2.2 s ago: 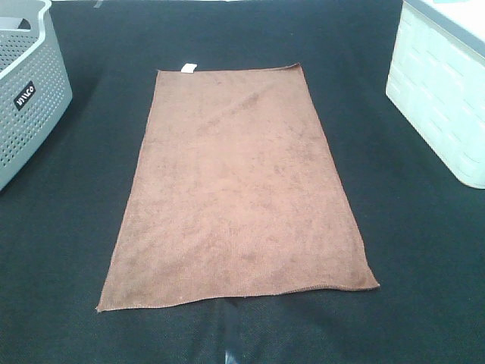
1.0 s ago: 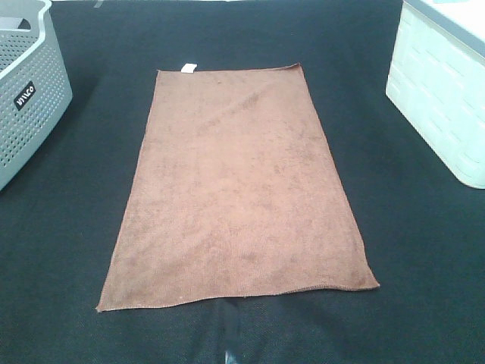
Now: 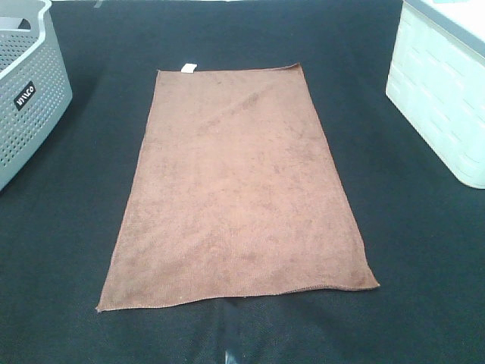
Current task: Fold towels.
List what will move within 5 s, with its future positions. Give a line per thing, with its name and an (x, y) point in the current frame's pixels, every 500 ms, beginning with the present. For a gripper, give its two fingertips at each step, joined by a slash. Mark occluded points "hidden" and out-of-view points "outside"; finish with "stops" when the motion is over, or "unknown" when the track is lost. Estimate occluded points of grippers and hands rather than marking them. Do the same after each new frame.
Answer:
brown towel: (235, 195) (235, 195) (235, 195) (235, 195) (235, 195) (235, 195) (235, 195) (235, 195) (236, 195) (235, 197) (233, 220)
left gripper: outside outside outside outside outside outside (130, 245)/(89, 275) (146, 239)/(119, 263) (146, 256)/(143, 261) (135, 256)/(131, 263) (108, 279)/(104, 287)
right gripper: outside outside outside outside outside outside (339, 242)/(387, 265) (331, 241)/(364, 262) (339, 256)/(350, 263) (351, 252)/(354, 258) (368, 286)/(371, 295)

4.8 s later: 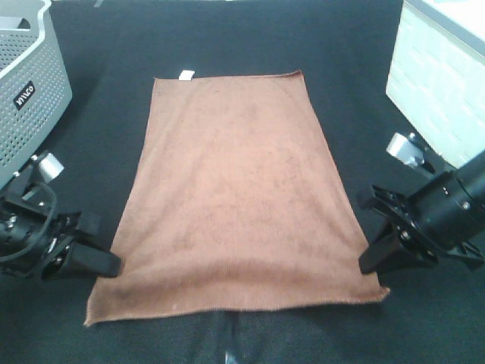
brown towel: (234, 207) (230, 236) (230, 199) (230, 161) (230, 146) (230, 136) (230, 127) (230, 126) (230, 131) stops
left gripper: (120, 266)/(117, 273) (93, 292)/(87, 301) (105, 241)/(102, 248) (138, 153)/(135, 158) (154, 105)/(151, 109) (156, 91)/(153, 96) (158, 78)/(156, 83) (164, 75)/(152, 83) (173, 79)/(144, 93) (171, 102)/(144, 122) (155, 132)/(123, 151)
right gripper: (361, 263)/(364, 271) (376, 311)/(380, 321) (358, 224)/(361, 231) (328, 147)/(331, 151) (318, 112)/(321, 116) (314, 97)/(317, 102) (311, 83)/(313, 88) (305, 79)/(316, 85) (299, 83)/(323, 90) (300, 108)/(327, 117) (307, 137)/(337, 150)

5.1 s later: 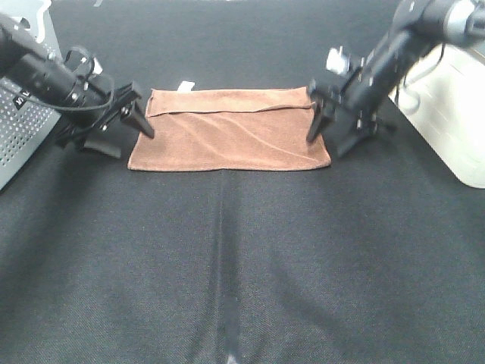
brown towel: (230, 131) (230, 131) (229, 132) (228, 134) (226, 141) (224, 148) (224, 136) (224, 141) stops
left gripper: (152, 136)/(120, 155) (153, 147)/(122, 162) (153, 152)/(135, 160) (139, 156)/(136, 159) (130, 153)/(127, 156) (121, 150)/(118, 153) (133, 117)/(130, 120) (137, 129)/(130, 132) (154, 122)/(112, 137) (157, 129)/(121, 144) (147, 135)/(132, 142)
right gripper: (308, 141)/(338, 154) (306, 153)/(333, 163) (309, 151)/(325, 154) (315, 146)/(319, 148) (319, 147)/(323, 149) (323, 147)/(327, 149) (312, 115)/(316, 118) (302, 130)/(319, 134) (294, 121)/(328, 132) (294, 120)/(330, 132) (295, 123)/(331, 135)

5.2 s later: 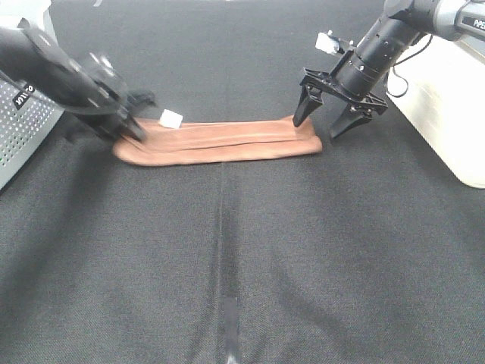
brown towel: (218, 141) (176, 121) (213, 127) (227, 139) stops
left gripper: (142, 136)/(136, 140) (114, 78)/(109, 81) (203, 85)/(199, 89) (253, 92)/(224, 116) (216, 48)/(184, 76) (185, 25)/(155, 54) (178, 30)/(149, 57) (174, 29)/(142, 50) (152, 12)/(111, 22) outside outside
right gripper: (296, 125)/(332, 136) (296, 124)/(332, 136) (296, 108)/(334, 119) (296, 107)/(333, 119) (255, 88)/(289, 108) (217, 93)/(248, 116) (231, 110)/(256, 132) (268, 82)/(295, 101) (299, 16)/(337, 32) outside outside

